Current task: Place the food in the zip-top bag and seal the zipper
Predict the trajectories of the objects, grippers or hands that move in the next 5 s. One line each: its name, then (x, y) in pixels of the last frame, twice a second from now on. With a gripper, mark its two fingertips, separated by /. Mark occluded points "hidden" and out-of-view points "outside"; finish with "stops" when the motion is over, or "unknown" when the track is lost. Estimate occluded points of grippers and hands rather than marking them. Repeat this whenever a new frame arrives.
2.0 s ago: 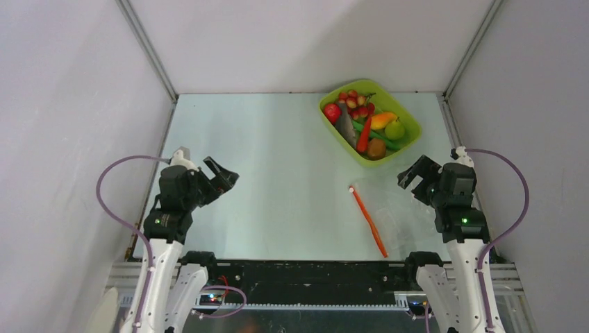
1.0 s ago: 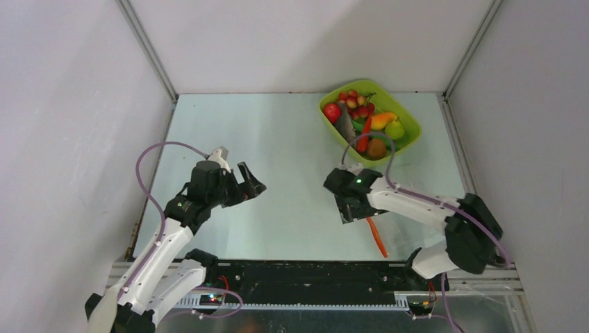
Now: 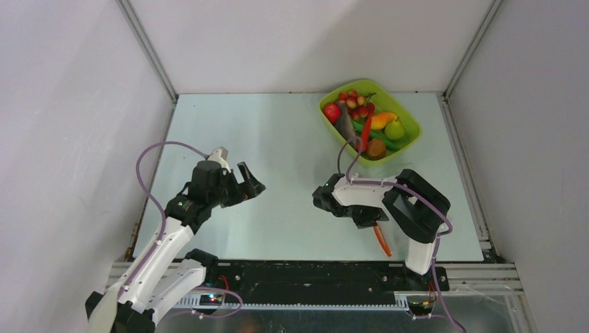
clear zip-top bag with orange zipper: (399, 211) (401, 208) (356, 204) (325, 199) (313, 198) (298, 181) (287, 165) (290, 164) (278, 155) (236, 145) (254, 156)
left gripper: (241, 163)/(265, 188) (240, 163)/(264, 188) (260, 170)/(282, 197) (278, 169)/(294, 197) (283, 171)/(295, 198) (269, 182)/(272, 193) (258, 175)/(261, 187) (294, 171)/(291, 181) (286, 160)/(282, 168) (243, 153)/(237, 160) (268, 146)/(264, 152)
right gripper: (370, 225)/(382, 218) (374, 221)/(380, 217) (330, 200)/(332, 208) (307, 196)/(307, 203) (299, 195)/(299, 201) (324, 186)/(323, 192) (321, 181)/(321, 187) (325, 171)/(332, 179) (360, 159)/(377, 165) (385, 141)/(398, 148) (382, 129)/(398, 136)

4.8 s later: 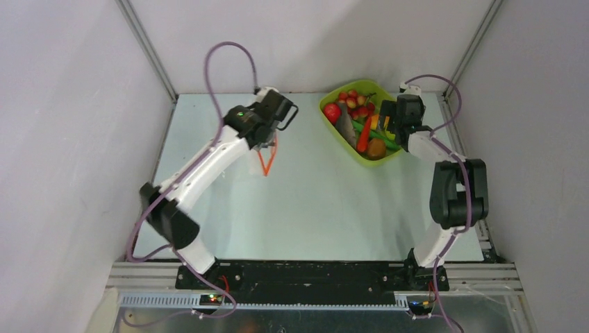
clear zip-top bag with orange zipper: (250, 154) (262, 161) (266, 164) (269, 167) (277, 171) (286, 178) (293, 182) (294, 185) (293, 183) stops
green pear: (395, 130) (394, 130) (395, 131) hidden (338, 151) (314, 175) (309, 181) (288, 194) (279, 197) stops
left gripper: (263, 143)/(259, 149) (279, 152)/(275, 158) (284, 154)/(280, 159) (287, 157)/(283, 163) (295, 160)/(291, 166) (300, 170)/(296, 177) (299, 177)/(296, 183) (296, 179)/(292, 186) (289, 175)/(286, 181) (287, 170)/(283, 176) (289, 170)/(285, 175)
right gripper: (381, 130)/(398, 137) (384, 128)/(399, 135) (388, 127)/(401, 133) (397, 118)/(408, 126) (358, 135)/(368, 150) (319, 165)/(330, 181) (311, 171)/(321, 187) (308, 168)/(318, 185) (344, 150)/(358, 162) (358, 136)/(372, 143) (360, 132)/(371, 138)

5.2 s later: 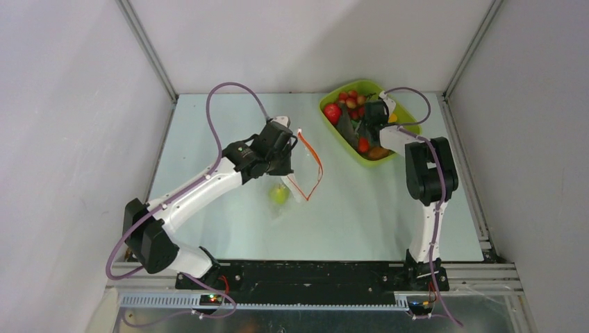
green pear: (279, 194) (279, 194) (281, 194) (284, 194) (285, 195) (285, 196) (285, 186) stops
red-orange carrot: (365, 135) (368, 131) (374, 113) (322, 152) (303, 167) (296, 175) (292, 170) stops
right gripper: (361, 132)/(371, 137) (365, 125)/(375, 130) (371, 107)/(377, 118) (316, 147)/(324, 160) (314, 149)/(327, 161) (329, 139)/(346, 148) (347, 121)/(360, 130) (345, 118)/(358, 126) (344, 119)/(355, 125) (354, 115)/(362, 121) (366, 109)/(373, 114)

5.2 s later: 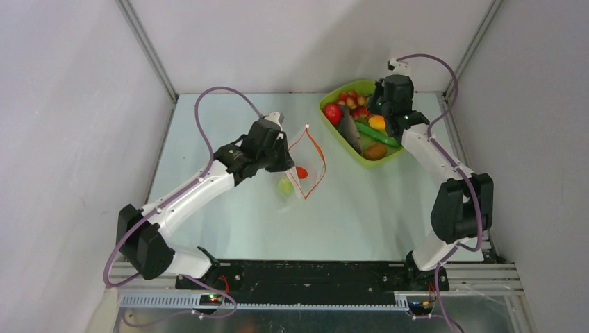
clear zip-top bag with orange zipper: (297, 172) (298, 173) (299, 173) (299, 172) (299, 171) (300, 172) (299, 173) (296, 178) (290, 189) (289, 201) (299, 203)
green pear: (286, 186) (287, 186) (288, 186) (287, 185) (287, 185) (289, 185) (291, 187) (288, 192) (281, 204) (281, 218) (291, 218)
red-orange carrot: (294, 169) (295, 170) (296, 170) (296, 170) (295, 170) (297, 170) (296, 171) (293, 175) (286, 190) (284, 208) (294, 216)
gray toy fish: (349, 130) (350, 130) (350, 132) (355, 124) (358, 121) (341, 132) (319, 144) (303, 165) (299, 185) (301, 198) (307, 206)
right gripper: (370, 107)/(376, 112) (351, 115)/(361, 122) (343, 120)/(356, 126) (353, 116)/(361, 121) (360, 111)/(366, 120) (342, 125)/(348, 139) (316, 142)/(322, 155) (302, 161)/(308, 173) (298, 176)/(304, 188) (298, 186)/(305, 198) (305, 190)/(312, 204)

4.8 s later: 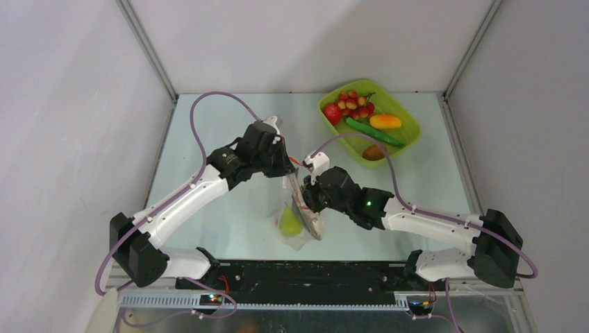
clear zip-top bag with orange zipper: (297, 205) (305, 197) (308, 196) (311, 194) (307, 188) (299, 181) stops
green pear: (290, 223) (294, 206) (296, 205) (298, 204) (292, 196) (283, 185) stops
red-orange carrot: (294, 216) hidden hidden hidden hidden (290, 177) stops
gray toy fish: (305, 208) (313, 201) (312, 202) (311, 204) (304, 197) (294, 188) stops
right gripper: (303, 191)/(310, 206) (310, 187)/(317, 199) (309, 188)/(319, 196) (308, 188)/(322, 194) (332, 170)/(344, 178) (363, 145)/(373, 158) (360, 136)/(378, 147) (360, 134)/(375, 144) (358, 135)/(372, 143) (357, 134)/(371, 141) (356, 131)/(371, 138)

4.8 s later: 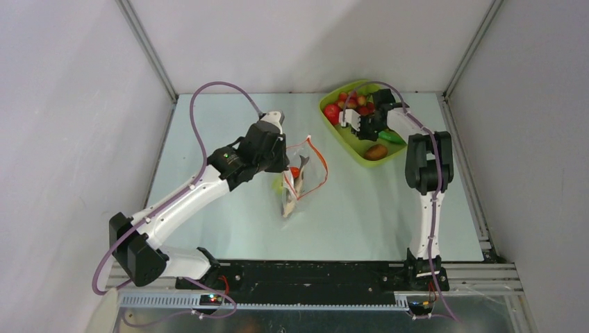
long green chili pepper: (375, 132) (375, 132) (375, 132) (375, 132) (373, 133) (371, 135) (370, 132) (370, 119) (367, 103) (338, 110) (305, 140)
right gripper: (356, 133)/(371, 140) (356, 128)/(370, 135) (355, 123)/(369, 130) (354, 130)/(369, 137) (355, 133)/(369, 138) (358, 136)/(370, 133) (359, 132)/(370, 128) (360, 118)/(370, 113) (361, 102)/(371, 105) (333, 111)/(344, 108) (301, 142)/(312, 132)

